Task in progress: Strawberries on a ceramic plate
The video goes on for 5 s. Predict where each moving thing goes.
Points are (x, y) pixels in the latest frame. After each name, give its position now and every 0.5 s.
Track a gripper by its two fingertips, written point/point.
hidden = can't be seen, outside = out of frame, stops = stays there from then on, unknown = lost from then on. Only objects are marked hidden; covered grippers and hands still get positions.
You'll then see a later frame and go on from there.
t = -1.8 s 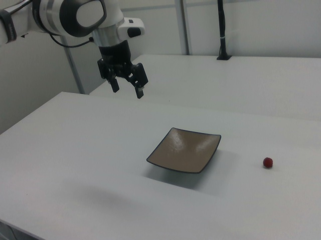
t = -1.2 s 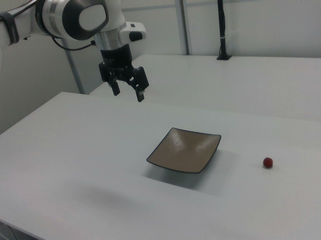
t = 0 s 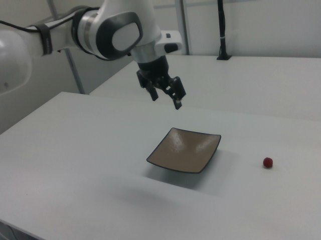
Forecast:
gripper: (179, 107)/(158, 100) (209, 115)/(186, 108) (236, 125)/(211, 119) (261, 129)/(234, 121) (270, 143)/(245, 135) (275, 146)/(255, 140) (276, 152)/(261, 147) (274, 157)/(259, 153) (275, 162)/(259, 159) (273, 164)/(261, 162) (272, 163)/(263, 161)

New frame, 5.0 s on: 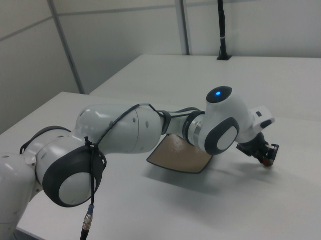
red strawberry: (267, 162) (239, 146) (211, 130) (195, 127) (189, 136) (183, 143) (187, 148) (190, 152) stops
gripper: (272, 163)/(263, 161) (265, 146)/(256, 145) (220, 124)/(211, 123) (186, 128)/(178, 127) (181, 142)/(172, 142) (187, 145)/(180, 145) (192, 151)/(185, 151) (195, 153)/(185, 153) (197, 144)/(175, 144) (176, 123)/(154, 121) (146, 108)/(123, 105)

